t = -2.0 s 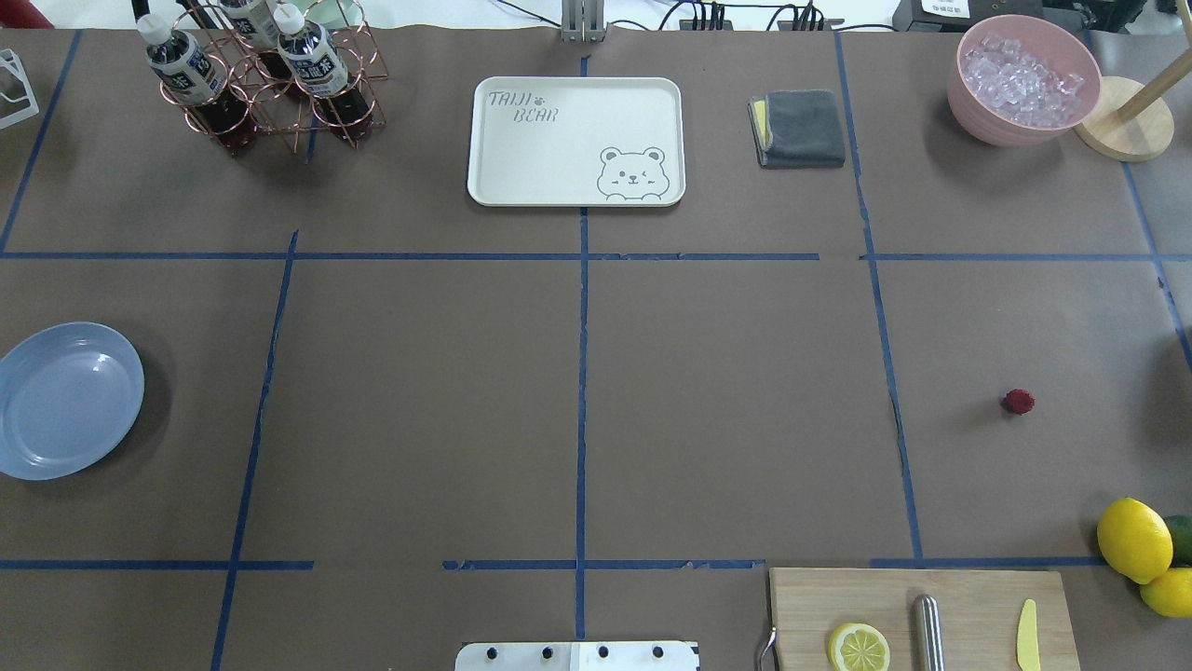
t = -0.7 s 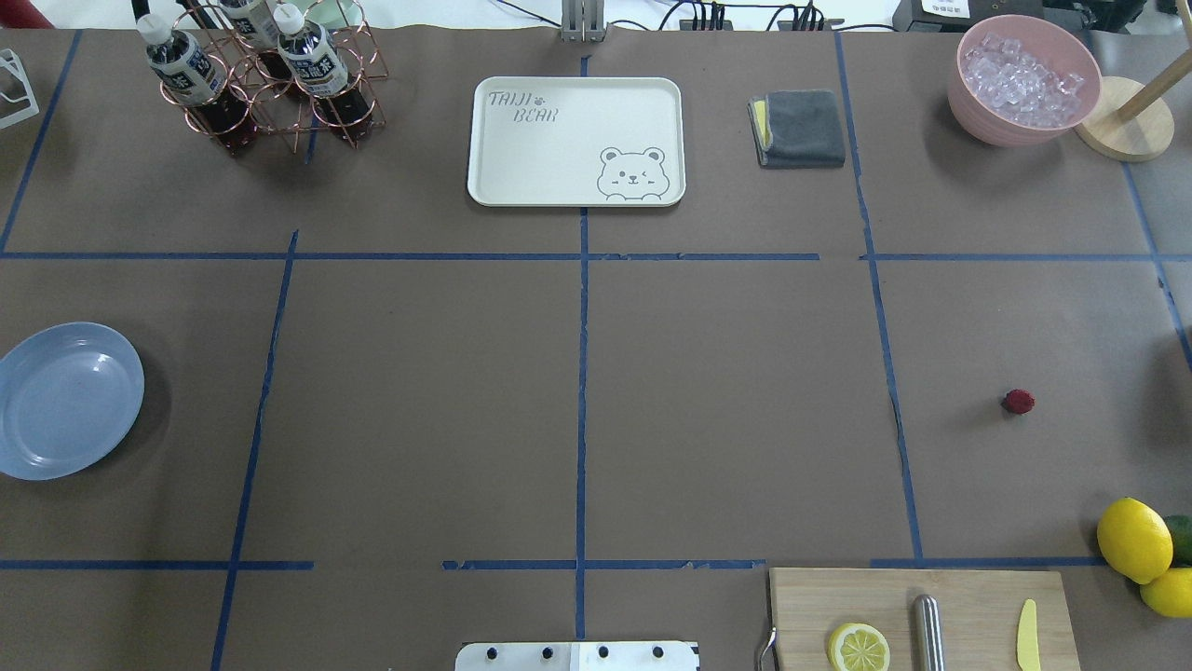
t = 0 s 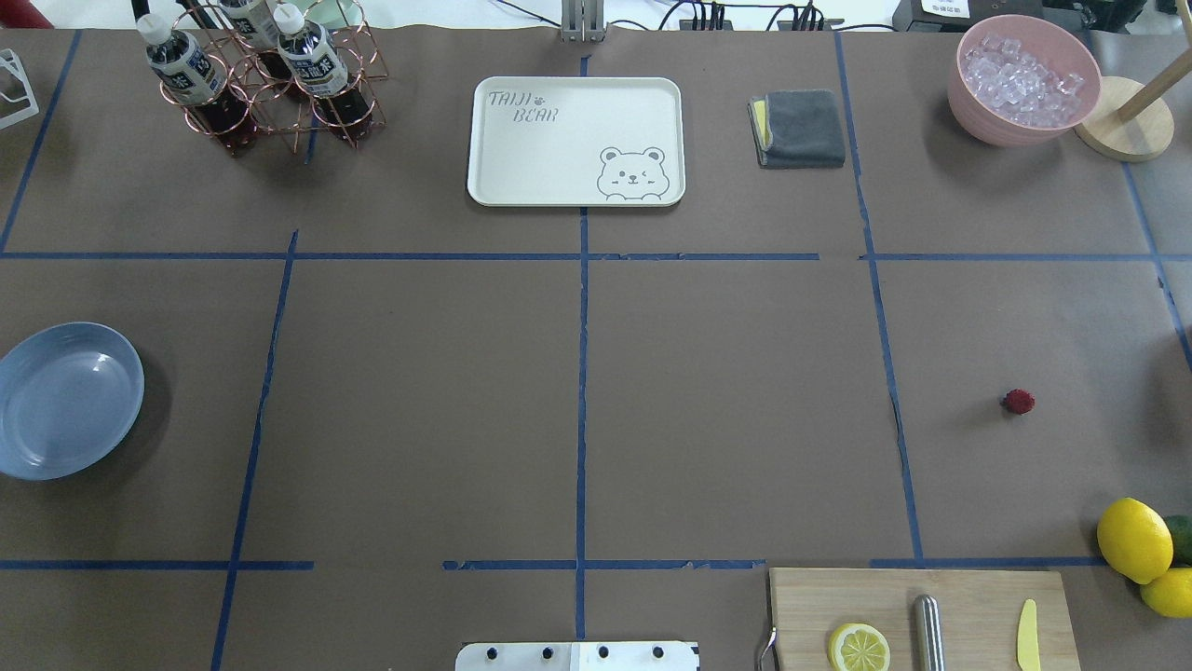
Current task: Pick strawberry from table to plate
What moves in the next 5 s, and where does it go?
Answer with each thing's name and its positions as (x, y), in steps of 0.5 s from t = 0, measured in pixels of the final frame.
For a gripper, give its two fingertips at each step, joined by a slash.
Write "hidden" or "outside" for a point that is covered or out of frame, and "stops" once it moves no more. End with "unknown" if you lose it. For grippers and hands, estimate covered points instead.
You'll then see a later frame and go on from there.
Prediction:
blue plate: (63, 401) (63, 401) (63, 401) (61, 401) (77, 379) (151, 296) (326, 224) (496, 282) (556, 333) (571, 357) (575, 362)
robot's left gripper: outside outside/(4, 407) outside/(17, 401) outside/(13, 400) (11, 397)/(17, 396) (52, 308)/(56, 308) (231, 230)/(235, 228) (419, 309)/(423, 307) (485, 364)/(488, 361) (504, 391)/(507, 389) (507, 397)/(512, 393)
robot's right gripper: outside outside outside outside outside outside outside (1182, 221)/outside (1119, 216)/outside (1106, 216)/(1185, 227) (1099, 220)/(1179, 231)

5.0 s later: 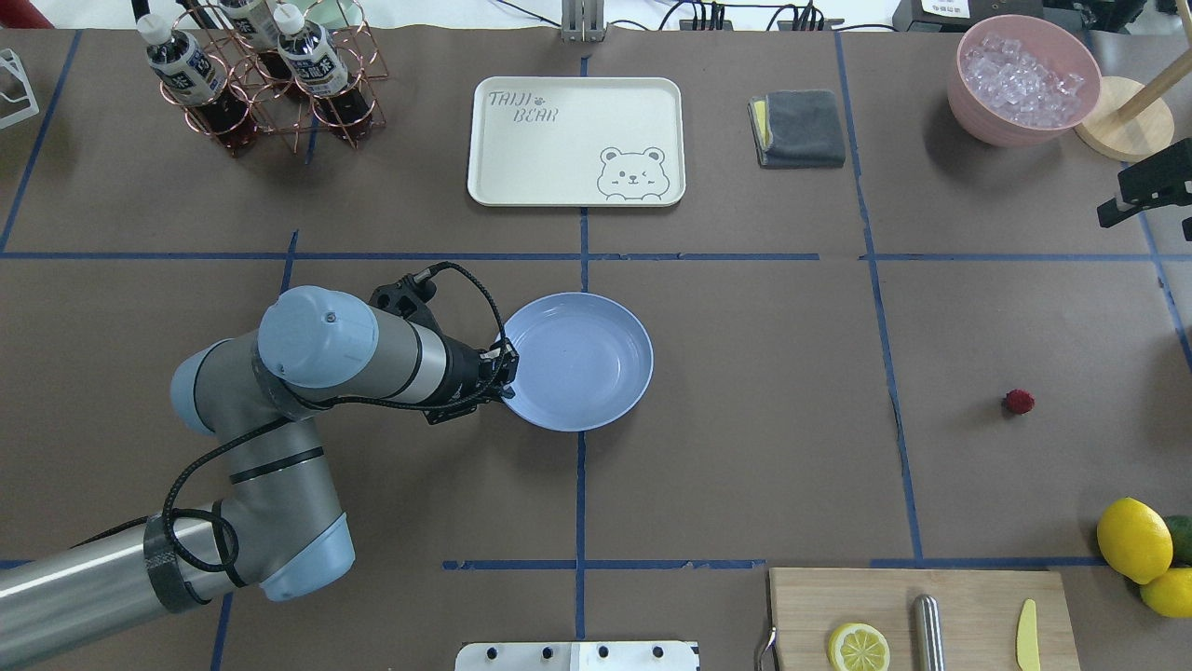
red strawberry: (1017, 401) (1017, 401) (1017, 401) (1017, 401) (1017, 401) (1017, 401) (1017, 401) (1011, 389) (997, 374) (879, 365) (761, 355)
robot's left gripper: (508, 396)/(511, 393) (477, 387)/(519, 358) (416, 329)/(480, 291) (349, 259)/(418, 224) (301, 248)/(373, 217) (298, 248)/(370, 218) (297, 249)/(369, 218) (297, 249)/(369, 219) (287, 239)/(359, 207) (207, 199)/(286, 178) (72, 164)/(159, 163)
robot's right gripper: (1101, 220)/(1180, 230) (1057, 243)/(1138, 250) (1027, 312)/(1103, 314) (1017, 356)/(1088, 353) (1000, 386)/(1069, 380) (991, 392)/(1054, 385) (993, 392)/(1047, 387) (1001, 388)/(1023, 385) (990, 358)/(1011, 356) (896, 278)/(917, 278) (718, 305)/(741, 305)

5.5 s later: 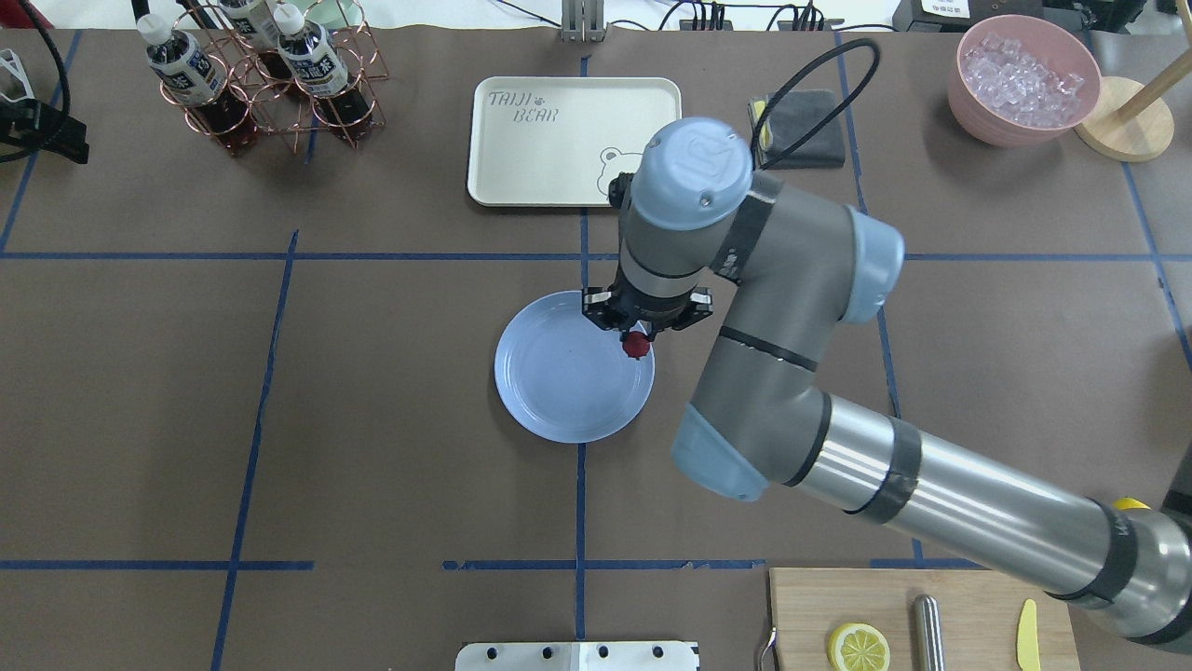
red strawberry: (635, 345) (589, 358) (572, 367) stops
robot's left gripper: outside/(73, 155) outside/(65, 159) outside/(64, 161) outside/(62, 160) outside/(33, 153) outside outside outside outside stops
robot's right gripper: (604, 345)/(626, 344) (571, 353)/(592, 352) (563, 357)/(584, 356) (541, 336)/(597, 339) (645, 218)/(726, 220) (928, 157)/(1010, 141) (1172, 209)/outside outside outside outside outside

